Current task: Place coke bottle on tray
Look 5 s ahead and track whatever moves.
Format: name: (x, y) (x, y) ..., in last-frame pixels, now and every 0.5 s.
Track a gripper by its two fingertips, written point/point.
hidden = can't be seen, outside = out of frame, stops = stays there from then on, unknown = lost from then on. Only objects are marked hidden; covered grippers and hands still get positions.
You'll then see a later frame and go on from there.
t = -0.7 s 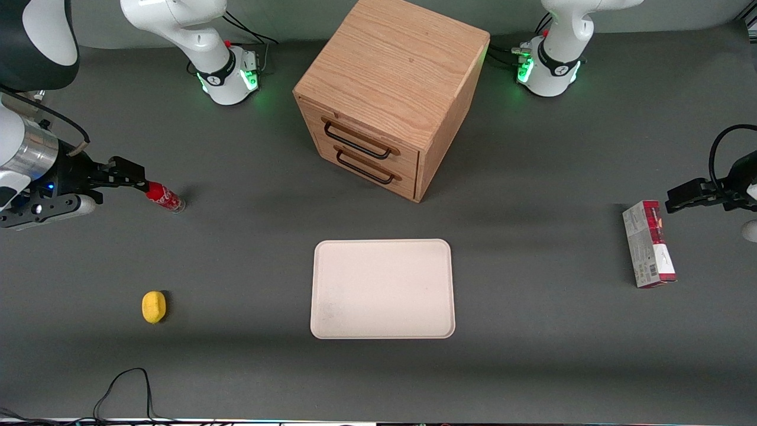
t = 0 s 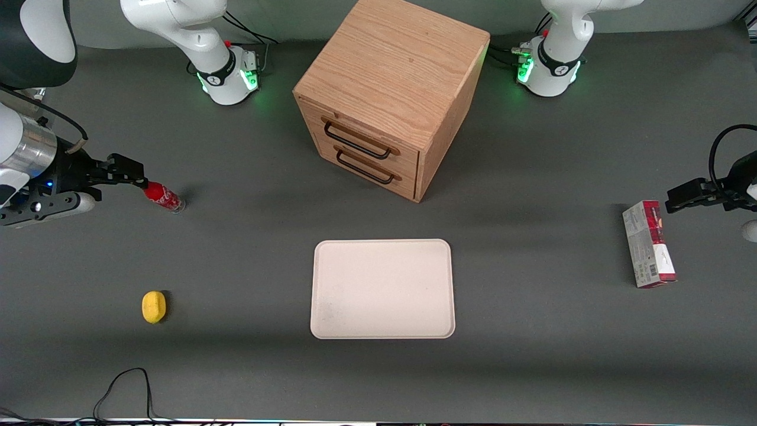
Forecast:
red coke bottle: (161, 195) (161, 195) (161, 195) (161, 195) (161, 195) (161, 195) (161, 195) (161, 195) (158, 194) (156, 192) (125, 194)
gripper: (103, 196)/(146, 185) (93, 189)/(136, 180) (36, 170)/(79, 163) (49, 147)/(88, 139) (93, 171)/(127, 163) (114, 184)/(147, 177) (121, 185)/(153, 179) (125, 185)/(156, 178) (137, 184)/(149, 182) (137, 184)/(147, 181) (85, 177)/(98, 174)

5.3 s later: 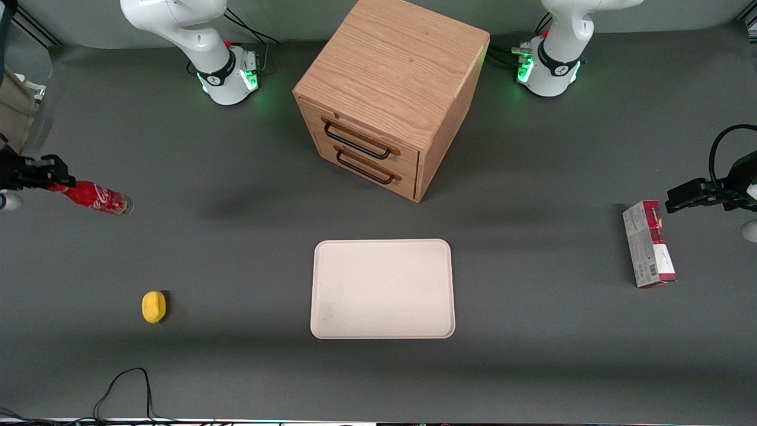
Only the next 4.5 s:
red coke bottle: (95, 196) (170, 236) (264, 281) (308, 301) (320, 309) stops
gripper: (59, 186)/(74, 183) (141, 228)/(155, 227) (240, 273)/(252, 276) (292, 287)/(303, 290) (306, 294)/(317, 297) (301, 294)/(321, 300) (289, 290)/(324, 300) (223, 260)/(262, 265) (128, 195)/(168, 189) (118, 175)/(158, 168)

